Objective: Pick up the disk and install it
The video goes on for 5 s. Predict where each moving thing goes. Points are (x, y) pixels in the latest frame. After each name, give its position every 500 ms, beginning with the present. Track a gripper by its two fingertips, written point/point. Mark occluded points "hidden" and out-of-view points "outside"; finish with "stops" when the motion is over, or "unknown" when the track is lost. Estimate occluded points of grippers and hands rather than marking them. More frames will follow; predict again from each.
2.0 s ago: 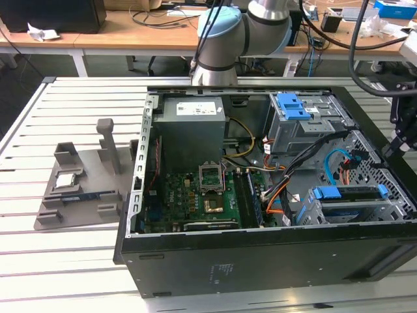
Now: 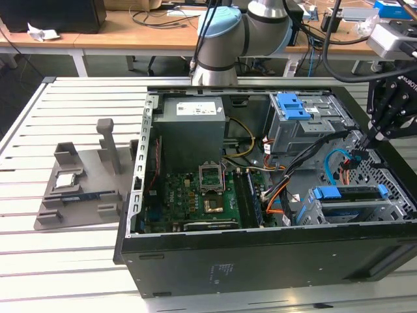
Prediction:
gripper: (369, 146)/(369, 147) (368, 146)/(369, 148) (365, 141)/(373, 152) (364, 139)/(373, 153) (363, 139)/(374, 154) (361, 136)/(371, 151) (358, 137)/(368, 152) (356, 142)/(366, 156) (357, 148)/(368, 163) (358, 150)/(369, 165) (360, 153)/(367, 163)

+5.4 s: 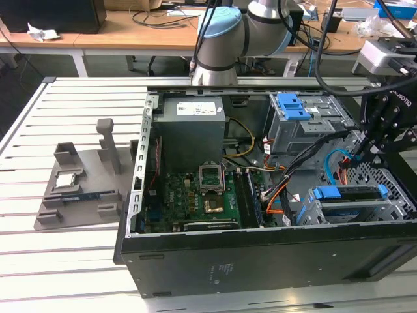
power cable with black connector: (345, 171) (346, 171) (348, 173) (352, 176) stops
gripper: (362, 156)/(364, 159) (363, 157)/(365, 160) (368, 170)/(370, 173) (369, 179)/(371, 182) (368, 182)/(371, 185) (367, 184)/(369, 188) (367, 184)/(369, 188) (367, 184)/(369, 188) (367, 180)/(372, 188) (371, 182)/(371, 182) (370, 183)/(370, 183)

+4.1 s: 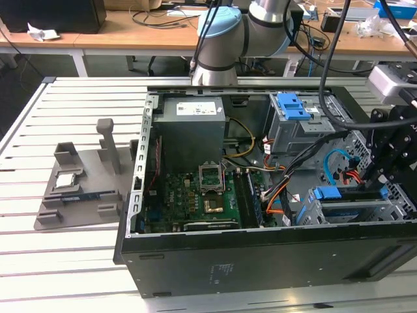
gripper: (368, 179)/(373, 187) (371, 182)/(371, 182) (370, 183)/(370, 184) (368, 184)/(368, 184) (367, 184)/(367, 185) (371, 180)/(371, 181) (374, 176)/(374, 177) (377, 173)/(377, 173) (382, 166)/(382, 167) (388, 159)/(389, 159) (391, 155)/(392, 156)

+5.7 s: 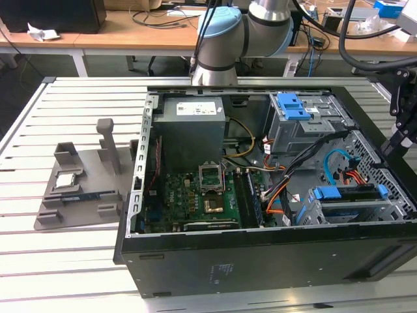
gripper: (391, 155)/(392, 155) (391, 155)/(392, 155) (392, 155)/(392, 156) (391, 155)/(392, 156) (382, 154)/(383, 154) (367, 157)/(367, 157) (357, 154)/(357, 154) (357, 154)/(357, 154) (354, 149)/(360, 159) (352, 146)/(362, 162) (351, 147)/(361, 163)

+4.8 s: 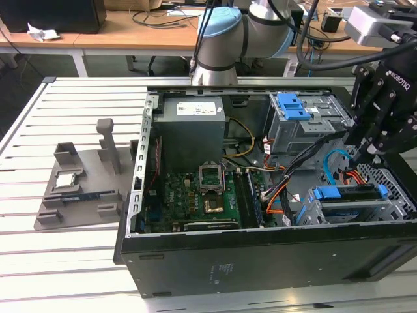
gripper: (351, 146)/(361, 162) (354, 150)/(364, 166) (357, 156)/(367, 171) (354, 159)/(365, 175) (353, 160)/(364, 176) (353, 160)/(364, 176) (355, 165)/(360, 172) (357, 167)/(359, 170) (357, 167)/(359, 170) (355, 168)/(357, 171) (353, 170)/(355, 173)

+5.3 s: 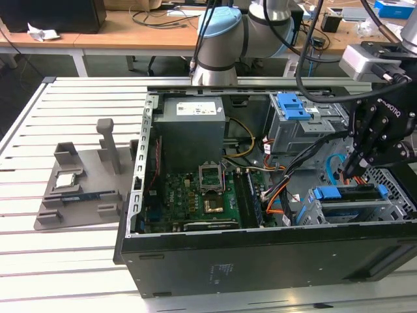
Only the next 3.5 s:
gripper: (352, 171)/(354, 174) (351, 173)/(353, 176) (350, 174)/(352, 177) (351, 178)/(353, 181) (354, 180)/(356, 183) (357, 181)/(358, 184) stops

